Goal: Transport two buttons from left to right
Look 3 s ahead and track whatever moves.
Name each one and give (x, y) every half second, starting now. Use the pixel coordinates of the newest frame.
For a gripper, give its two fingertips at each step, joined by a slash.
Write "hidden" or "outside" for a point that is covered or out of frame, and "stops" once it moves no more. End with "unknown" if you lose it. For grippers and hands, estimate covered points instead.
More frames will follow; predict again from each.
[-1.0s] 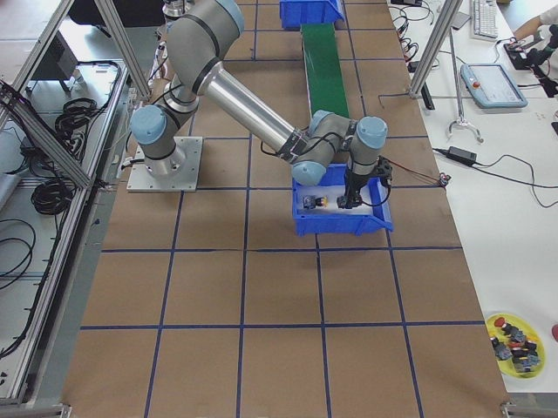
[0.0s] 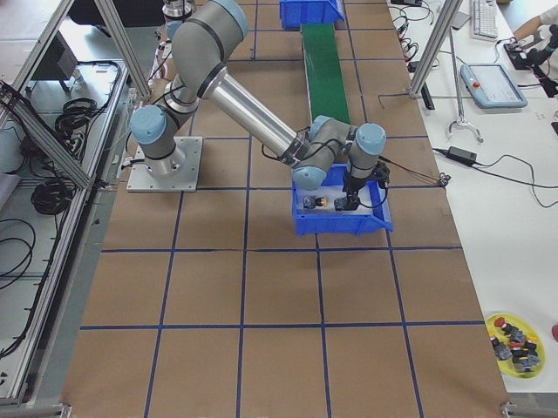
robot's right gripper: (346, 196)/(348, 209) (350, 185)/(353, 206) (348, 157)/(350, 179) (341, 98)/(345, 117) (323, 59)/(322, 76) (302, 51)/(300, 69) (297, 57)/(295, 75)

